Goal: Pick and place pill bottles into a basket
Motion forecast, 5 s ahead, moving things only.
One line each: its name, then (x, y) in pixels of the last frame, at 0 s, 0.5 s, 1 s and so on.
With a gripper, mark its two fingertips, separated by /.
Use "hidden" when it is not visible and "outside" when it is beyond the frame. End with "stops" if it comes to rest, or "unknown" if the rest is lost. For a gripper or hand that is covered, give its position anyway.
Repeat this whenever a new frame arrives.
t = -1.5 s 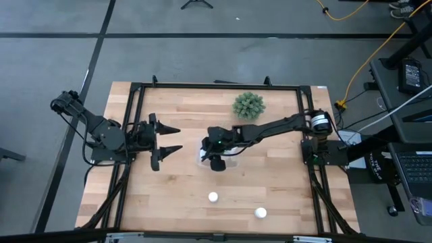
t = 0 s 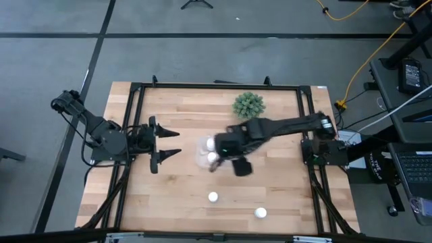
robot's left gripper: (180, 134)/(182, 149) (189, 149)/(188, 164) (195, 146)/(196, 160) stops
robot's right gripper: (232, 163)/(229, 150) (264, 201)/(261, 185) (270, 212)/(272, 198) (265, 215)/(271, 200) (254, 211)/(264, 200) (255, 214)/(266, 204) (255, 216)/(266, 206) (255, 219)/(266, 210) (258, 218)/(263, 213) (254, 214)/(258, 208) (235, 183)/(238, 176)

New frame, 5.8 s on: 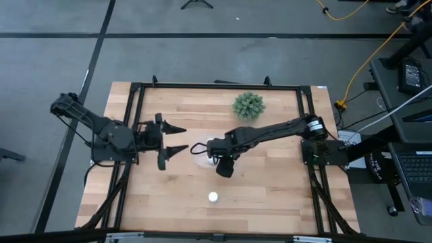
robot's left gripper: (187, 131)/(189, 145) (186, 129)/(188, 143) (186, 129)/(188, 144) (186, 130)/(187, 145) (187, 140)/(186, 155) (192, 164)/(188, 178) (202, 179)/(200, 191) (205, 189)/(205, 200) (202, 191)/(208, 204) (204, 198)/(210, 211) (206, 180)/(209, 198)
robot's right gripper: (225, 162)/(228, 155) (224, 168)/(226, 161) (223, 169)/(225, 161) (222, 171)/(226, 160) (222, 151)/(227, 138) (230, 138)/(237, 127) (271, 123)/(278, 113) (283, 129)/(285, 121) (282, 142)/(282, 132) stops

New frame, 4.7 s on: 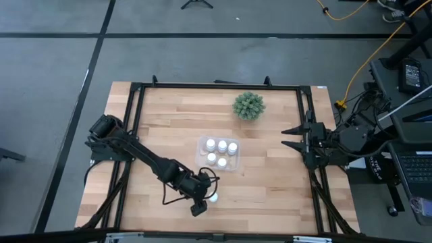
robot's left gripper: (201, 193)/(207, 209) (216, 176)/(218, 195) (219, 184)/(218, 203) (210, 187)/(210, 206) (215, 187)/(214, 206) (217, 191)/(217, 209) (215, 192)/(216, 208) (215, 197)/(216, 204) (217, 177)/(217, 185) (221, 150)/(221, 158) (232, 143)/(231, 151)
robot's right gripper: (281, 142)/(282, 133) (280, 144)/(280, 135) (276, 152)/(276, 143) (276, 151)/(276, 142) (276, 152)/(276, 142) (276, 152)/(276, 142) (276, 152)/(276, 142) (276, 152)/(276, 142) (276, 152)/(276, 142) (275, 148)/(275, 139) (273, 140)/(274, 131)

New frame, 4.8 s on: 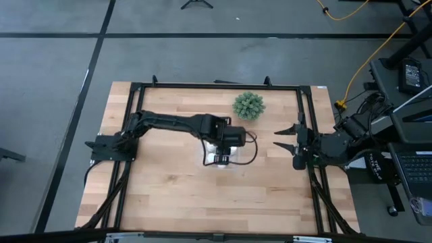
white pill bottle: (222, 163) (222, 163) (222, 163) (222, 163) (222, 163) (222, 163) (223, 163) (223, 163) (222, 165) (216, 168) (213, 172)
white pill bottle: hidden hidden hidden hidden (203, 151) (205, 153) (205, 154) (205, 154) (204, 157) (201, 159) (200, 160)
clear plastic basket: (218, 153) (218, 153) (218, 153) (218, 153) (218, 153) (218, 153) (218, 154) (218, 154) (216, 155) (210, 157) (207, 158)
white pill bottle: hidden hidden hidden (222, 146) (222, 146) (222, 146) (222, 146) (222, 146) (220, 148) (216, 151) (214, 153)
white pill bottle: (232, 148) (232, 148) (232, 148) (232, 148) (232, 148) (232, 148) (232, 148) (232, 148) (230, 151) (226, 156) (223, 159)
robot's left gripper: (228, 141)/(228, 148) (229, 146)/(228, 153) (224, 151)/(223, 158) (214, 149)/(213, 156) (206, 148)/(206, 155) (207, 151)/(206, 159) (205, 151)/(204, 158) (205, 154)/(205, 161) (206, 156)/(206, 163) (205, 157)/(204, 165) (203, 156)/(203, 166)
robot's right gripper: (273, 143)/(274, 134) (273, 139)/(275, 131) (276, 139)/(277, 131) (279, 137)/(280, 128) (276, 130)/(278, 122) (276, 130)/(278, 121) (276, 130)/(278, 121) (276, 130)/(278, 121) (275, 130)/(277, 122) stops

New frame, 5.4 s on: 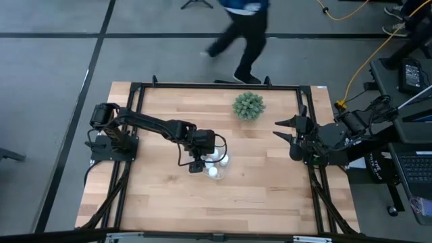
robot's left gripper: (206, 156)/(205, 166) (216, 146)/(215, 157) (175, 86)/(173, 101) (148, 109)/(146, 121) (171, 132)/(167, 142) (173, 131)/(172, 140) stops
robot's right gripper: (273, 132)/(275, 124) (273, 133)/(275, 125) (276, 128)/(278, 119) (276, 125)/(278, 116) (275, 122)/(278, 114) (275, 114)/(279, 107) (276, 126)/(277, 119) (271, 144)/(270, 136) (272, 149)/(270, 142) stops

